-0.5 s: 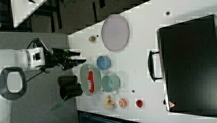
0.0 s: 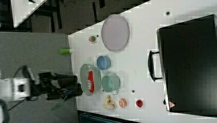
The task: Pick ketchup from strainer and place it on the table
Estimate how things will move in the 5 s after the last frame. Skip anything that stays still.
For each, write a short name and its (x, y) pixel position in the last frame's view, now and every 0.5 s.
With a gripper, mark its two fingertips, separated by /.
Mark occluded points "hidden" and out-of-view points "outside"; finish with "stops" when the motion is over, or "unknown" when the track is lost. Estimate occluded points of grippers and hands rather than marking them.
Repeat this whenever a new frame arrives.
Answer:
red ketchup bottle: (91, 81) (91, 81) (91, 81) (91, 81) (91, 81) (91, 81) (90, 80) (89, 78) (82, 69) (76, 61) (72, 53)
black robot gripper: (72, 77)/(76, 89) (73, 80)/(76, 89) (73, 83)/(76, 88) (74, 85)/(78, 88) (82, 85)/(85, 87) (89, 86)/(93, 87) (90, 85)/(94, 86) (89, 83)/(93, 84) (83, 76)/(86, 77) (77, 69)/(80, 70) (73, 62)/(77, 63)

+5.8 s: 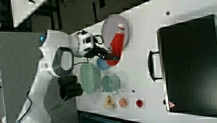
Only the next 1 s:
red ketchup bottle: (116, 47) (121, 51) (126, 56)
black robot gripper: (115, 57)/(119, 59) (120, 61)/(124, 62) (126, 65)/(130, 66)

